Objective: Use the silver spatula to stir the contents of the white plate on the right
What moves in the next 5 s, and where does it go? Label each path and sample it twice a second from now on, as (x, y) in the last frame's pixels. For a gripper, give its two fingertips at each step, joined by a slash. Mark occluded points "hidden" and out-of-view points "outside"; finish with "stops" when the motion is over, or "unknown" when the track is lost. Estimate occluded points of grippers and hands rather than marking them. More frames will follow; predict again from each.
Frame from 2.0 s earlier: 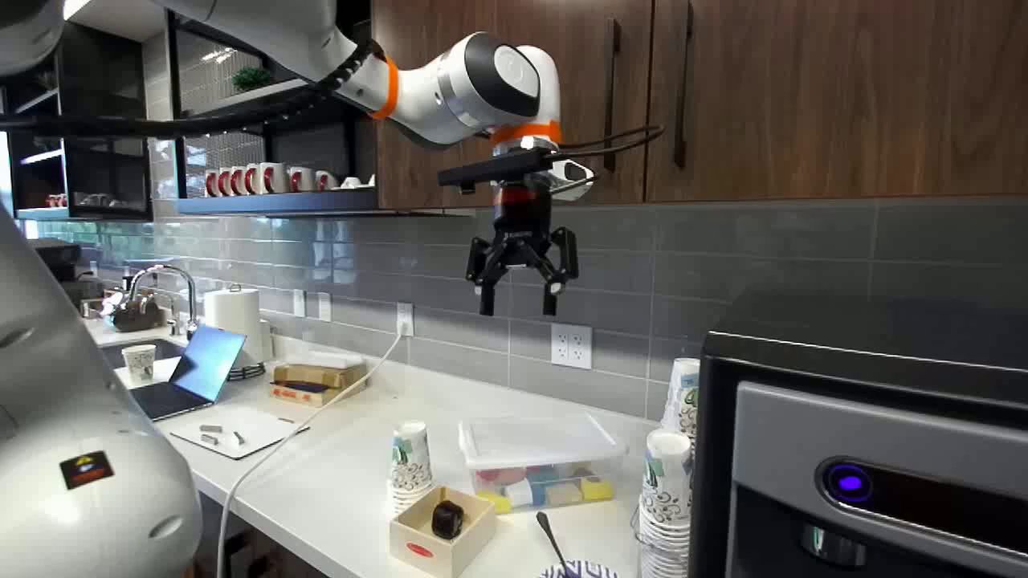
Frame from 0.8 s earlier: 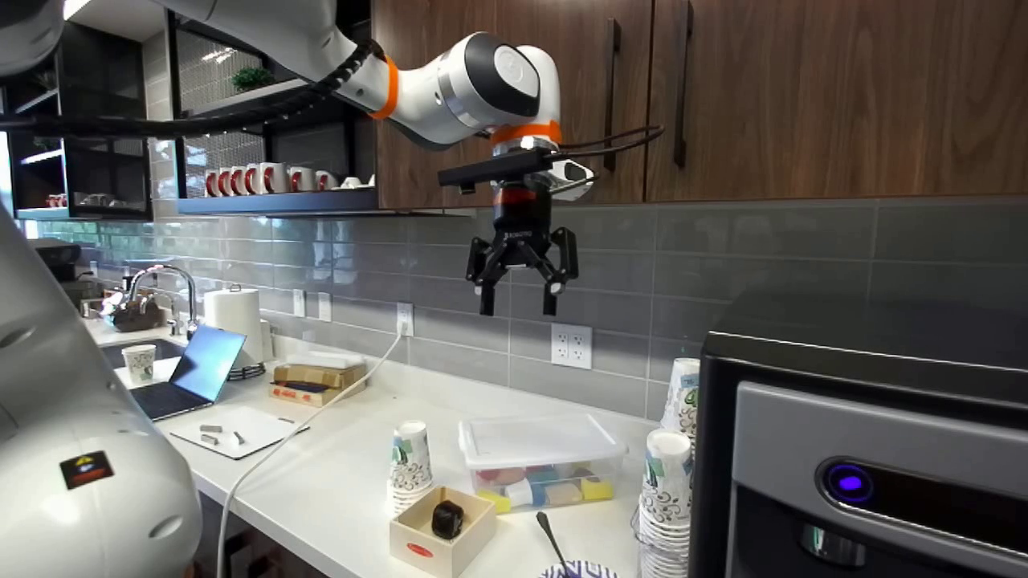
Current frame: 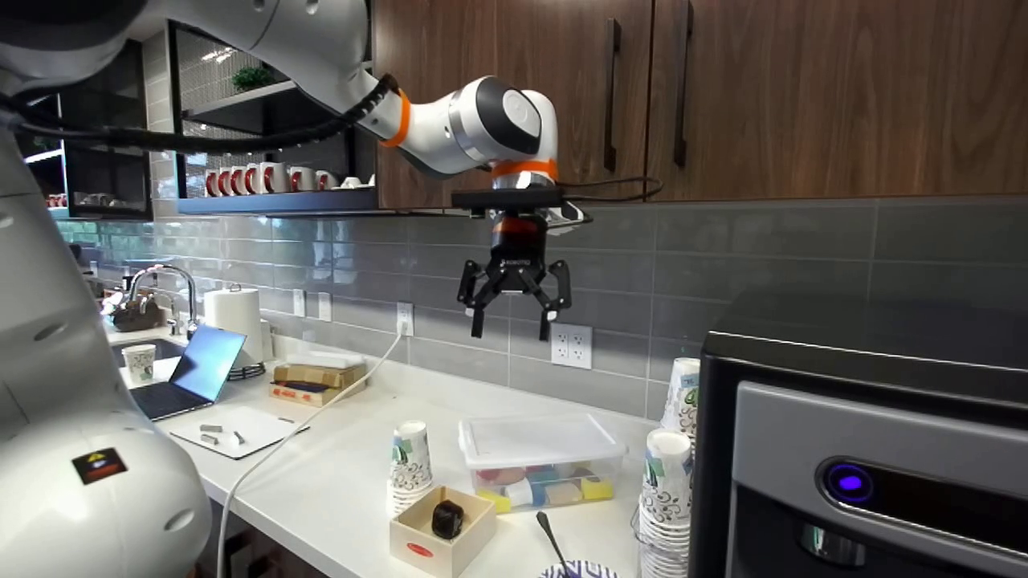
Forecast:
gripper: (544, 341)/(481, 338) (562, 393)/(502, 391) (573, 444)/(523, 452) (556, 489)/(509, 499) (556, 529)/(511, 540) (562, 536)/(520, 548) (568, 537)/(529, 548) (556, 541)/(540, 546) (550, 542)/(549, 543) (544, 541)/(542, 542) (541, 529)/(540, 529)

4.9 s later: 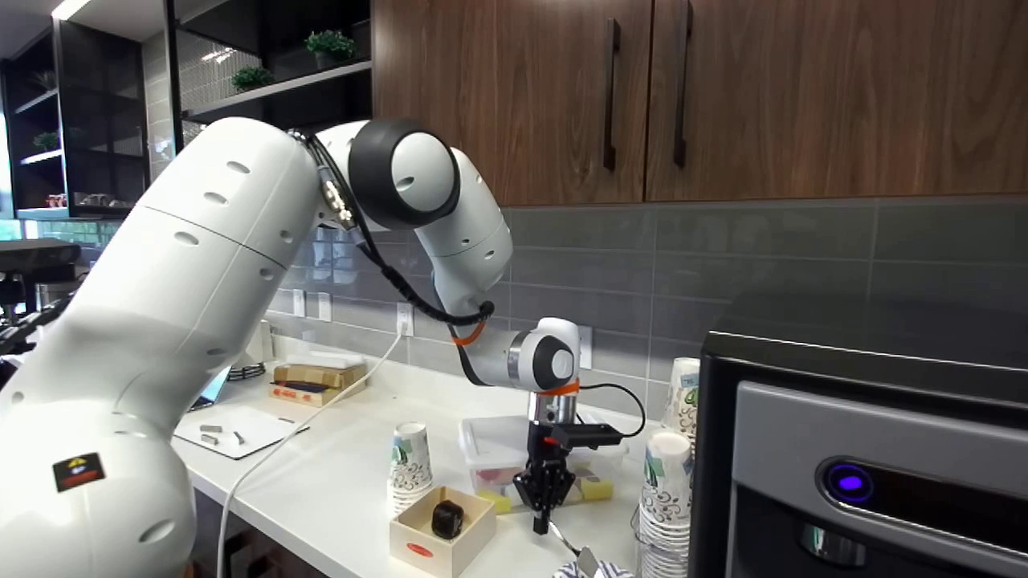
silver spatula: (569, 546) (569, 547) (569, 547) (561, 552) (545, 560) (543, 562) (557, 556) (553, 560) stops
gripper: (543, 532)/(541, 533) (538, 521)/(536, 521) (534, 523)/(533, 523) (525, 534)/(524, 535) (499, 544)/(498, 545) (506, 543)/(506, 543) (520, 536)/(520, 536) (524, 534)/(523, 535) (514, 550)/(514, 550) (496, 558)/(496, 558) (504, 548)/(503, 548)

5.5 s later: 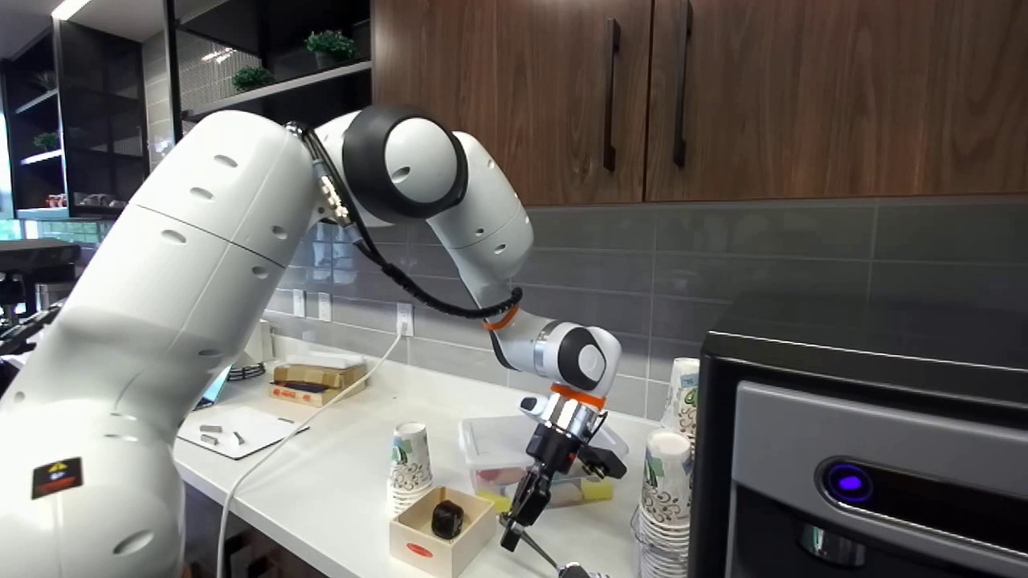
silver spatula: (549, 560) (540, 560) (534, 558) (538, 558) (541, 556) (540, 541) (536, 538) (532, 539) (533, 540) (540, 539) (547, 537)
gripper: (508, 548)/(508, 548) (501, 549)/(501, 550) (483, 539)/(484, 540) (491, 535)/(492, 535) (498, 538)/(499, 539) (497, 521)/(498, 522) (486, 510)/(487, 511) (473, 507)/(474, 508) (489, 508)/(490, 508) (498, 516)/(498, 516) (503, 518)/(504, 519)

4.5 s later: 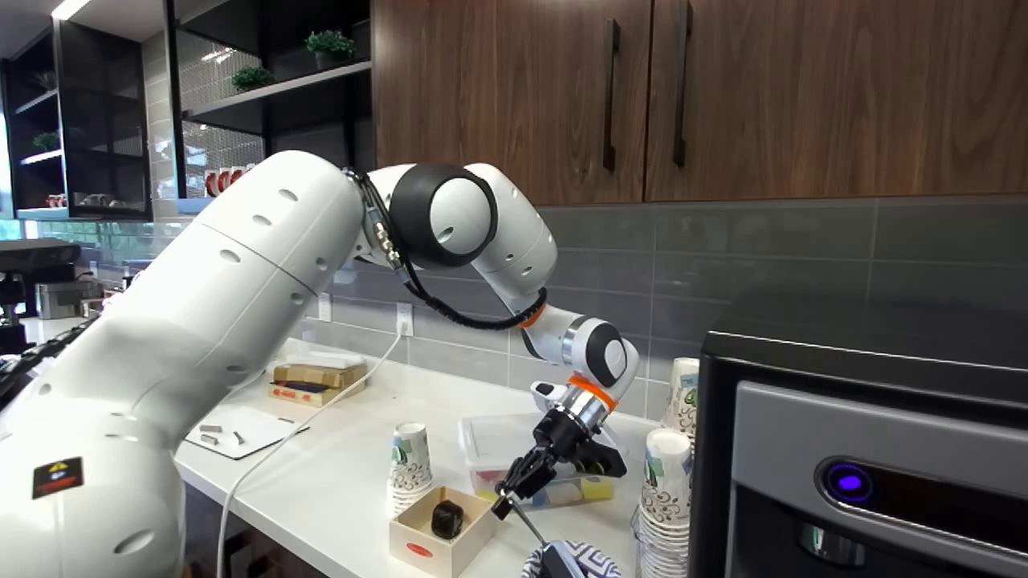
gripper: (497, 516)/(498, 516) (503, 518)/(504, 519) (502, 515)/(503, 516) (481, 513)/(482, 513) (478, 507)/(479, 507) (492, 513)/(492, 513) (502, 516)/(502, 517) (506, 520)/(507, 520) (506, 521)/(507, 522) (490, 512)/(491, 512) (479, 503)/(480, 502)

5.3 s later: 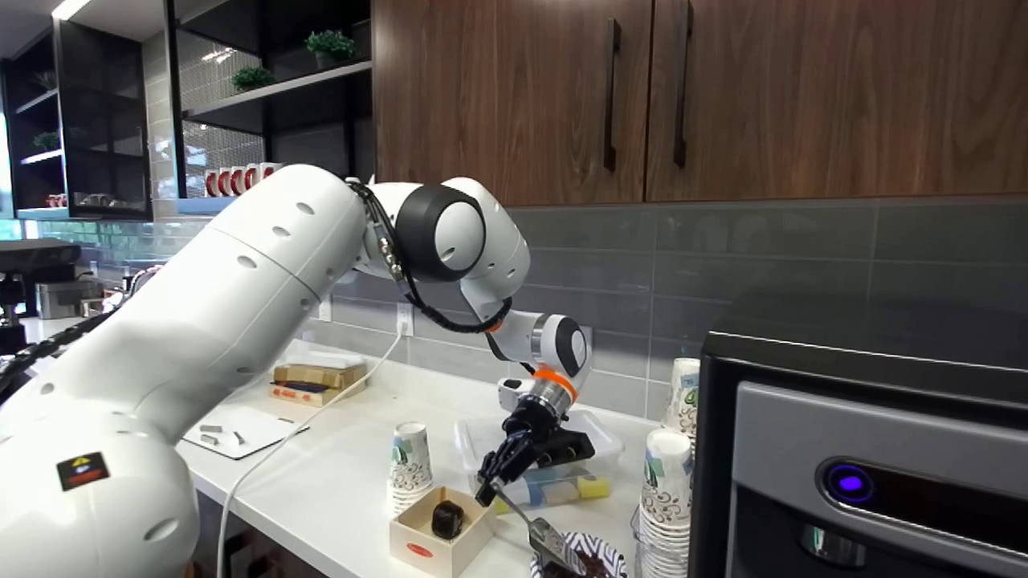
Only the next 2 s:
silver spatula: (532, 527) (537, 534) (542, 542) (553, 551) (562, 559)
gripper: (482, 503)/(484, 502) (494, 502)/(495, 502) (498, 502)/(501, 501) (493, 502)/(512, 496) (494, 499)/(521, 492)

